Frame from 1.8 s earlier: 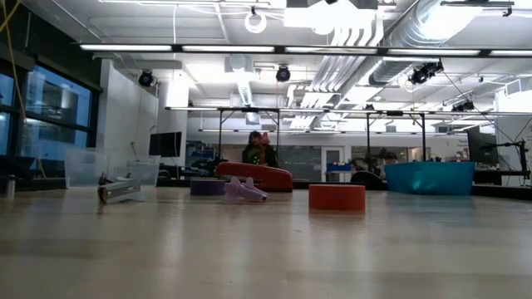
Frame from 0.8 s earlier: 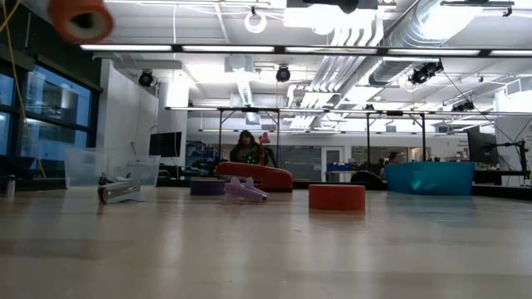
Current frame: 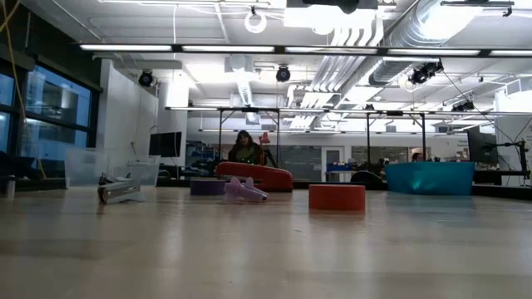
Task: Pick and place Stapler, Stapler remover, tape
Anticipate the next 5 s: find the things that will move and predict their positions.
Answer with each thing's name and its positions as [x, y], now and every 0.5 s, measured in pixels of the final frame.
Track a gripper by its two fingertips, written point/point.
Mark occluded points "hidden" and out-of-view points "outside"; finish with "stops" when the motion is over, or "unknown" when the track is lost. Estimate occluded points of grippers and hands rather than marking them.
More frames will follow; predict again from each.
robot's right gripper: outside outside outside outside outside outside outside/[305, 0] outside/[306, 1] outside/[308, 6] [326, 15]/[323, 31] [343, 72]/[341, 88]

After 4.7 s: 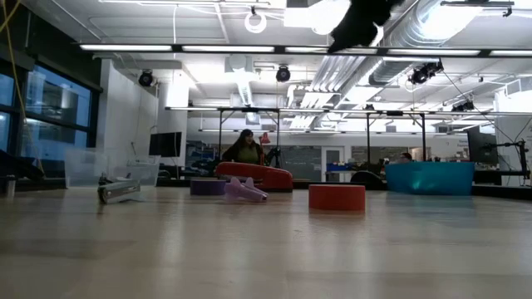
red tape roll: [337, 198] [337, 198] [337, 198] [333, 198] [330, 198] [327, 198] [328, 198] [335, 194] [330, 150] [305, 57] [289, 1]
robot's left gripper: outside [37, 48]/[38, 38] [115, 69]/[117, 64] [140, 77]/[143, 75] [143, 77]/[144, 74] [143, 77]/[143, 75] [150, 74]/[151, 72] [150, 74]/[151, 72] [171, 65]/[174, 63] [249, 11]/outside outside
robot's right gripper: [334, 35]/[329, 49] [343, 90]/[345, 107] [343, 143]/[352, 154] [343, 182]/[354, 187] [334, 180]/[351, 188] [323, 167]/[341, 177] [333, 202]/[352, 205] [343, 203]/[350, 203] [325, 159]/[326, 160] [278, 25]/[279, 28] outside

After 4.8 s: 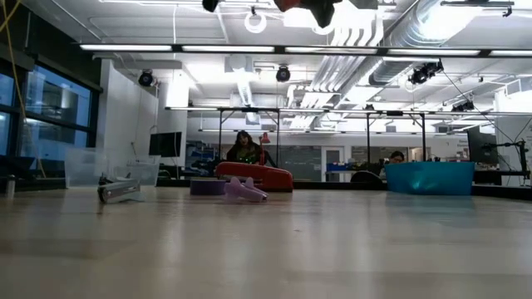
red tape roll: [289, 1] hidden hidden hidden hidden hidden [86, 31] [20, 20] hidden hidden hidden
robot's left gripper: outside outside outside outside outside outside [89, 33]/[90, 29] outside outside outside outside
robot's right gripper: outside outside outside outside outside outside outside/[306, 9] stops

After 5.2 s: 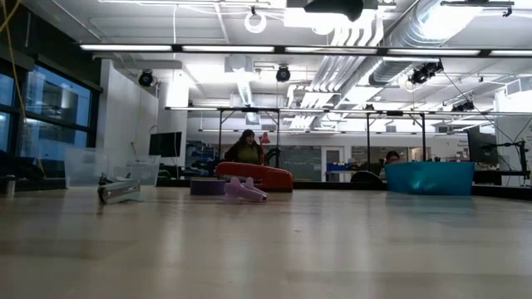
robot's left gripper: outside outside outside outside outside [35, 107]/[41, 95] [106, 113]/[113, 101] [193, 110]/[196, 100] [201, 153]/[198, 148] [208, 167]/[197, 170] [206, 188]/[196, 193]
robot's right gripper: outside/[306, 9] outside/[307, 11] outside/[307, 12] outside/[308, 13] outside/[308, 13] outside/[308, 13] [307, 1]/[309, 15] [308, 8]/[312, 22] [324, 35]/[331, 46] [326, 36]/[335, 48] [327, 37]/[335, 48]

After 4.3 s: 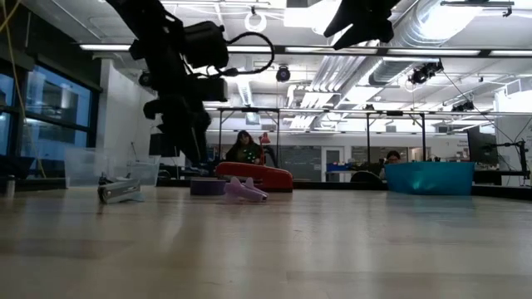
purple tape roll: [208, 187] [202, 187] [196, 187] [192, 181] [190, 140] [159, 95] hidden hidden hidden hidden hidden
robot's left gripper: [206, 161]/[198, 162] [209, 182]/[197, 186] [201, 194]/[193, 196] [185, 193]/[184, 194] [191, 145]/[190, 145] [162, 98]/[161, 96] [101, 59]/[101, 56] outside outside outside outside
robot's right gripper: [326, 36]/[334, 47] [327, 37]/[335, 48] [327, 37]/[336, 49] [330, 39]/[337, 51] [329, 37]/[336, 49] [329, 37]/[335, 48] [334, 23]/[339, 36] [336, 20]/[339, 32] stops

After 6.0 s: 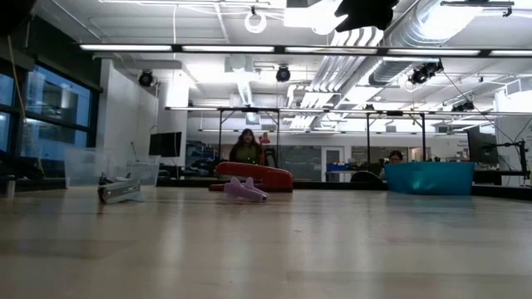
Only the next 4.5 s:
small metal staple remover: [116, 184] [116, 184] [116, 184] [116, 184] [116, 184] [116, 184] [118, 184] [122, 185] [122, 185] [129, 176]
robot's left gripper: outside [10, 54]/[43, 42] [117, 105]/[146, 100] [128, 144]/[161, 145] [120, 159]/[153, 165] [104, 169]/[137, 178] [99, 177]/[133, 185] [110, 180]/[137, 186] [116, 182]/[129, 185] [119, 183]/[128, 184]

